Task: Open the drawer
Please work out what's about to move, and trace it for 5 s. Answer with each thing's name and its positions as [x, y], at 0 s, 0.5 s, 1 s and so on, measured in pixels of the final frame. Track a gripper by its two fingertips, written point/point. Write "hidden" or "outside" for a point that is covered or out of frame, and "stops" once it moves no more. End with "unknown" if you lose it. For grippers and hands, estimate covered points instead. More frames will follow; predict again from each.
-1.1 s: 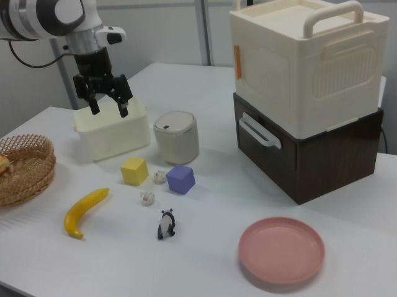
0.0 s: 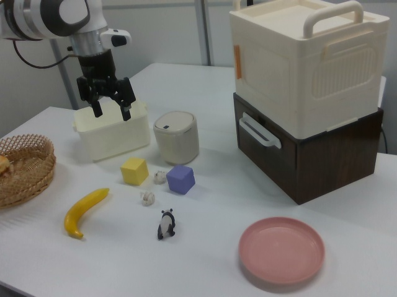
gripper: [127, 120]/[102, 117] [132, 121]/[106, 118] [135, 126]/[109, 122] [143, 125]/[114, 124] [167, 120]/[137, 124] [201, 122]/[173, 131] [224, 117]/[199, 132] [235, 115]/[213, 135] [249, 118]/[230, 139] [258, 119]/[240, 141] [258, 128]/[243, 147]

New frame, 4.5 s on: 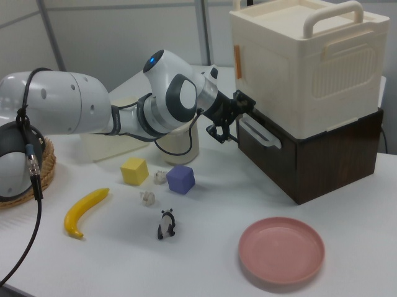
wooden drawer with white handle: [294, 123] [294, 123] [294, 123] [294, 123] [294, 123] [293, 123] [292, 123] [283, 126] [273, 130] [263, 133] [264, 133]
gripper: [258, 118]/[239, 141] [258, 127]/[243, 147] [257, 129]/[245, 147] [256, 132]/[247, 144] [255, 132]/[250, 139] [254, 133]/[251, 137] [254, 133]/[250, 137] [243, 136]/[240, 140] [226, 140]/[223, 144] [222, 142]/[219, 146] [223, 127]/[206, 147]

